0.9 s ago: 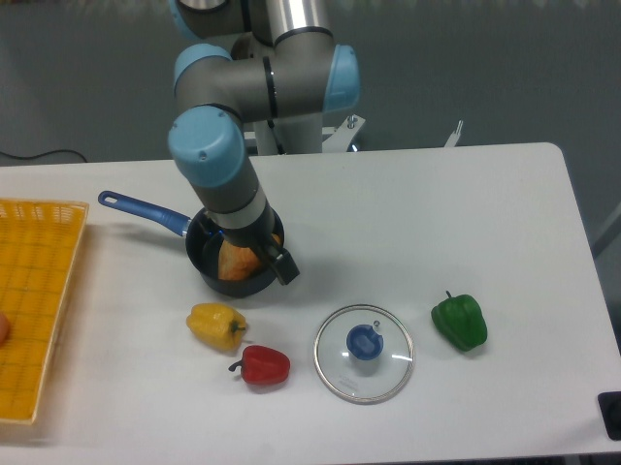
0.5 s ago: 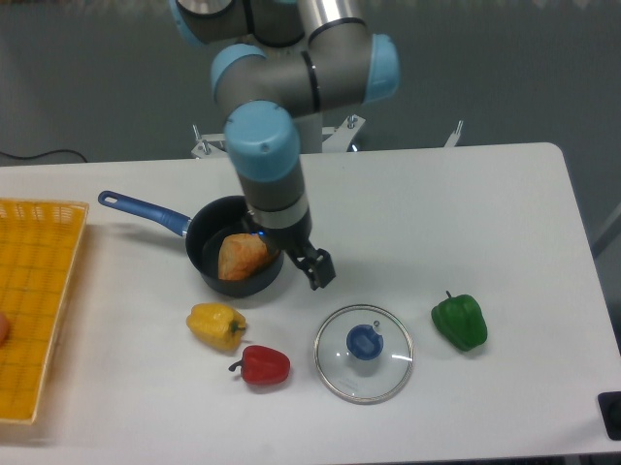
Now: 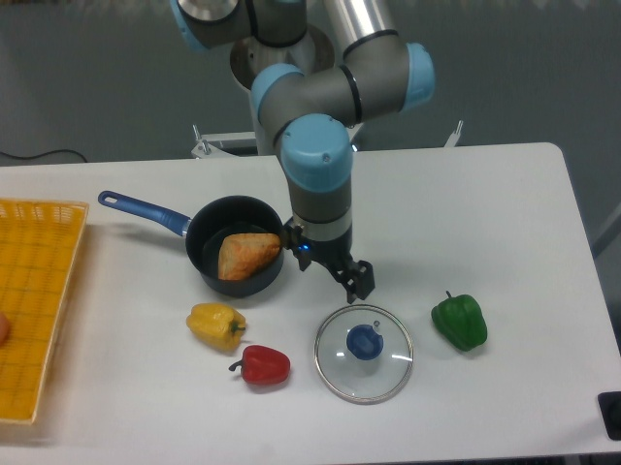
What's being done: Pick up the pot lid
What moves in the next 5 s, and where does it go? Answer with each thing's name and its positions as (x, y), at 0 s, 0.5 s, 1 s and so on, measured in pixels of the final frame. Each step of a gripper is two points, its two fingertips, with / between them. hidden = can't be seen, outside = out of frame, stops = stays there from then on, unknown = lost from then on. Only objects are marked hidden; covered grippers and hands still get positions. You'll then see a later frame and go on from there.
glass pot lid with blue knob: (364, 354) (364, 354) (364, 354) (364, 354) (364, 354) (364, 354) (364, 354) (364, 354) (365, 354) (363, 343) (353, 317)
gripper: (348, 298)/(304, 268) (385, 305)/(339, 278) (392, 325)/(346, 299) (395, 346)/(357, 311) (394, 358)/(354, 324) (391, 358)/(352, 324) (390, 357)/(349, 325) (384, 357)/(347, 328) (377, 351)/(357, 335) (378, 347)/(360, 334) (367, 311)/(349, 297)

